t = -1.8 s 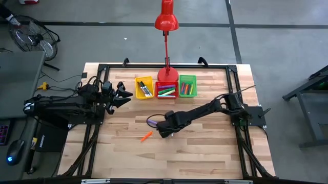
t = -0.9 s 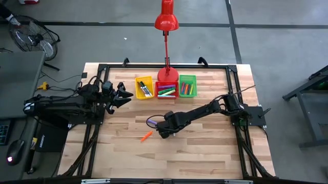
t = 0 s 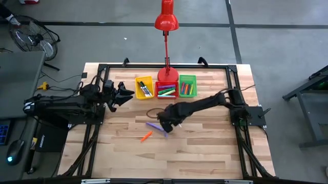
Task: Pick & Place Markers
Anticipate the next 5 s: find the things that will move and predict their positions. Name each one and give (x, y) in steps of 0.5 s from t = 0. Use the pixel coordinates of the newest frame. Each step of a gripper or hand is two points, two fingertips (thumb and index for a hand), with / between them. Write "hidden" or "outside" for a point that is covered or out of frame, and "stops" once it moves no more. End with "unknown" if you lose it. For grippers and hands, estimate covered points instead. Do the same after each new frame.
white marker with blue cap: (175, 122) (164, 97) (156, 85) (155, 77) (150, 79) stops
robot's left gripper: (134, 93)/(133, 97) (138, 90)/(137, 94) (145, 80)/(147, 85) (146, 72)/(150, 76) (145, 71)/(149, 74) (140, 69)/(145, 71) (138, 72)/(143, 72) (140, 67)/(145, 71) (140, 63)/(141, 71) (141, 64)/(140, 71) (146, 65)/(142, 71)
robot's right gripper: (176, 121)/(177, 121) (172, 100)/(173, 100) (160, 88)/(160, 87) (160, 77)/(160, 77) (162, 78)/(162, 78) (161, 81)/(161, 81) (173, 80)/(173, 80) (185, 85)/(185, 85) (192, 81)/(192, 81) stops

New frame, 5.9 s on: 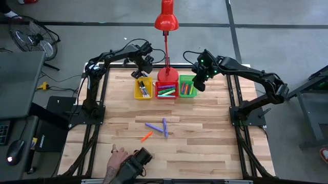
white marker with blue cap: (149, 79) (149, 80) (150, 80) (150, 78) (150, 76) (149, 72) (145, 68) (145, 72) (147, 83) (145, 89) (145, 92)
hand on the left: (131, 157)/(127, 152) (132, 158)/(128, 153) (132, 158)/(129, 154) (132, 159)/(129, 154) (131, 158)/(128, 154) (127, 156)/(123, 152) (121, 160)/(116, 156) (125, 169)/(118, 166) (134, 177)/(129, 173) (135, 179)/(129, 172) (135, 181)/(129, 172)
robot's left gripper: (149, 71)/(144, 76) (149, 74)/(145, 79) (149, 77)/(146, 80) (148, 77)/(147, 79) (147, 77)/(147, 77) (144, 69)/(144, 70) (140, 63)/(139, 64) (140, 68)/(140, 69) (142, 76)/(141, 76) (138, 83)/(137, 83) (141, 85)/(140, 86)
robot's right gripper: (192, 81)/(192, 81) (192, 80)/(192, 80) (191, 80)/(191, 80) (191, 80)/(191, 80) (192, 79)/(192, 79) (192, 80)/(192, 80) (193, 80)/(193, 80) (199, 79)/(199, 79) (202, 76)/(202, 76) stops

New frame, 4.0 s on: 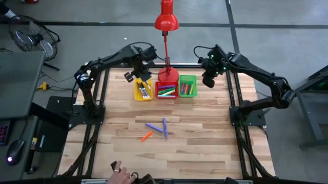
white marker with blue cap: (147, 83) (145, 89) stops
robot's left gripper: (142, 76)/(141, 76) (138, 83)/(137, 83) (141, 85)/(140, 86) (143, 87)/(142, 88) (144, 84)/(141, 86) (147, 80)/(146, 84) (152, 82)/(153, 86) (153, 88)/(156, 91) (146, 105)/(150, 108) (148, 117)/(148, 121) (154, 120)/(153, 124)
robot's right gripper: (202, 76)/(202, 76) (202, 76)/(202, 76) (202, 76)/(202, 76) (202, 76)/(202, 76) (202, 76)/(202, 76) (205, 75)/(205, 75) (205, 76)/(205, 76) (211, 75)/(211, 75) (211, 75)/(211, 75) (210, 77)/(210, 77) (211, 79)/(211, 79)

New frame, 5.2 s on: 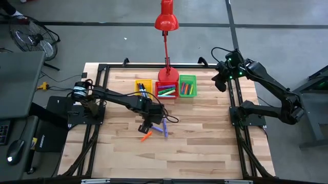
purple marker: (154, 127) (154, 128) (155, 127) (156, 125) (157, 124) (156, 122) (153, 114) (156, 97) (165, 85) (167, 83) (166, 82)
robot's left gripper: (155, 121)/(153, 126) (158, 124)/(154, 130) (160, 126)/(157, 131) (160, 125)/(157, 130) (159, 125)/(159, 127) (158, 123)/(158, 125) (155, 115)/(155, 117) (164, 97)/(164, 100) (168, 80)/(170, 82) (172, 80)/(173, 82) (169, 81)/(169, 83)

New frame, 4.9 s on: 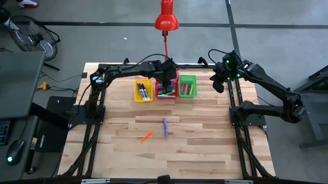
robot's left gripper: (170, 81)/(170, 83) (169, 79)/(169, 81) (169, 84)/(169, 86) (171, 86)/(171, 88) (172, 87)/(172, 89) (172, 87)/(172, 90) (167, 88)/(168, 91) (163, 96)/(165, 99) (164, 101)/(167, 104) (158, 112)/(161, 113) (161, 122)/(165, 121)
robot's right gripper: (209, 79)/(209, 79) (209, 77)/(209, 77) (209, 77)/(209, 77) (209, 77)/(209, 77) (209, 77)/(209, 77) (209, 77)/(209, 77) (209, 77)/(209, 77) (209, 79)/(209, 79) (213, 81)/(213, 81) (217, 83)/(217, 83) (220, 87)/(220, 87)

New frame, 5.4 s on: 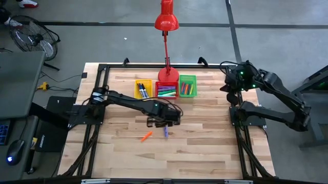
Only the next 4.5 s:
purple marker: (166, 128) (166, 128) (166, 128) (166, 127) (168, 125) (167, 124) (167, 124) (167, 119) (167, 113) (167, 107)
robot's left gripper: (165, 125)/(169, 125) (164, 128)/(168, 128) (165, 127)/(169, 127) (165, 129)/(172, 129) (164, 132)/(170, 132) (164, 132)/(168, 132) (165, 132)/(167, 133) (164, 131)/(167, 131) (167, 125)/(170, 126) (163, 118)/(165, 119)

